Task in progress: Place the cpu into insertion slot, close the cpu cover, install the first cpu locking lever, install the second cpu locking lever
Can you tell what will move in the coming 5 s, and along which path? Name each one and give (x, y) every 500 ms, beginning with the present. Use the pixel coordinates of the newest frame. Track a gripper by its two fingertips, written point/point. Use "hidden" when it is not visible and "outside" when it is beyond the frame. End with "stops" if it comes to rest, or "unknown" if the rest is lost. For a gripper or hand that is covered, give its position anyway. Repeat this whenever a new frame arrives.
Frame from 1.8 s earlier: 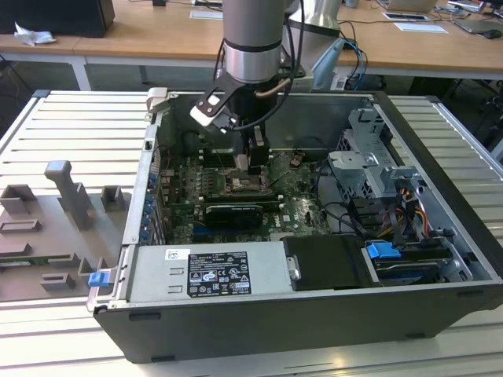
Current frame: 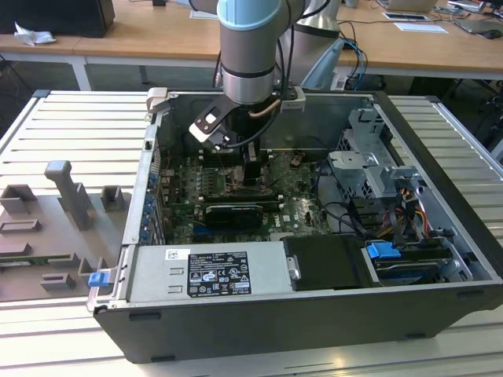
gripper: (249, 186)/(246, 170) (248, 188)/(246, 172) (248, 190)/(246, 174) (249, 191)/(247, 175) (249, 192)/(246, 175) (249, 192)/(246, 176) (249, 193)/(246, 174) (249, 191)/(246, 172) (249, 190)/(246, 171) (249, 186)/(247, 169) (248, 180)/(248, 180)

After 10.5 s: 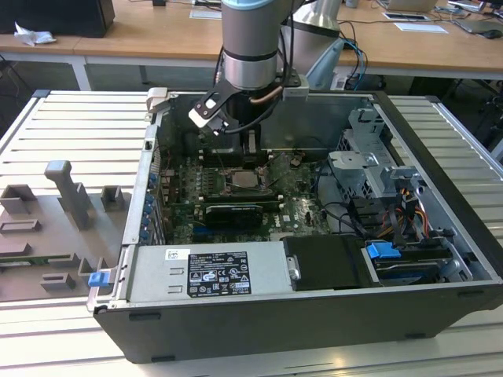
gripper: (249, 169)/(249, 169) (249, 168)/(249, 168) (251, 168)/(251, 168) (251, 165)/(251, 165) (252, 164)/(252, 164) (253, 161)/(253, 161) (253, 158)/(253, 158) (254, 158)/(254, 157) (254, 158)/(254, 157) (256, 158)/(256, 157) (261, 157)/(261, 157)

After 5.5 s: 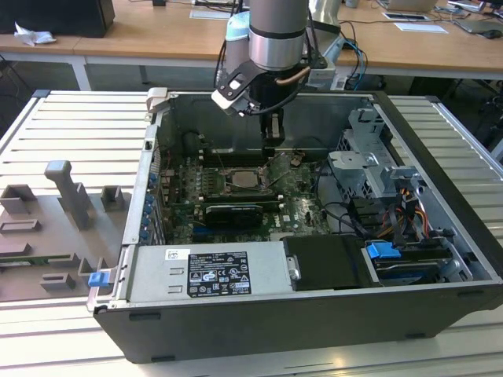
gripper: (268, 157)/(268, 157) (273, 157)/(273, 157) (277, 157)/(277, 157) (281, 157)/(281, 157) (285, 157)/(285, 157) (290, 159)/(290, 159) (297, 159)/(297, 159) (298, 162)/(297, 162) (296, 163)/(296, 163) (289, 164)/(289, 163) (285, 164)/(285, 164)

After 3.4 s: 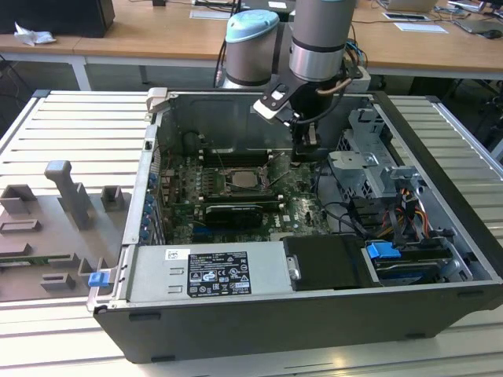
metal CPU socket cover: (277, 167) (275, 167) (273, 167) (271, 167) (269, 166) (267, 166) (265, 166) (263, 166) (260, 166) (257, 167) (254, 167)
thin metal locking lever: (278, 179) (276, 178) (274, 177) (272, 176) (270, 176) (269, 176) (267, 175) (266, 175) (263, 176) (261, 176) (259, 177)
gripper: (298, 162)/(298, 161) (297, 163)/(297, 163) (291, 164)/(290, 163) (286, 164)/(286, 164) (284, 164)/(284, 164) (282, 164)/(282, 164) (280, 164)/(280, 164) (278, 164)/(278, 164) (276, 164)/(276, 164) stops

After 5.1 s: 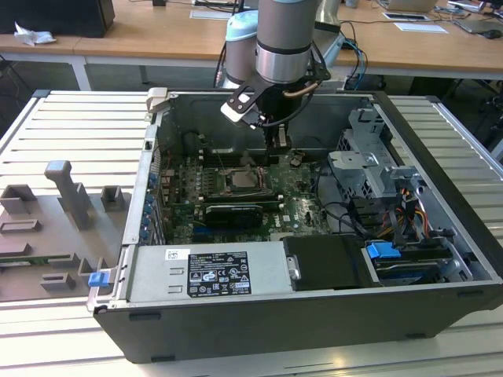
metal CPU socket cover: (254, 167) (252, 170) (250, 172) (247, 174) (245, 177) stops
thin metal locking lever: (259, 177) (256, 179) (254, 181) (252, 184) (250, 186) stops
gripper: (272, 164)/(272, 164) (270, 164)/(270, 164) (267, 164)/(267, 164) (265, 165)/(265, 165) (262, 170)/(262, 170) (256, 172)/(256, 172) (252, 174)/(252, 174) (248, 175)/(248, 175) (240, 177)/(240, 177) (237, 180)/(237, 180) (237, 183)/(237, 182)

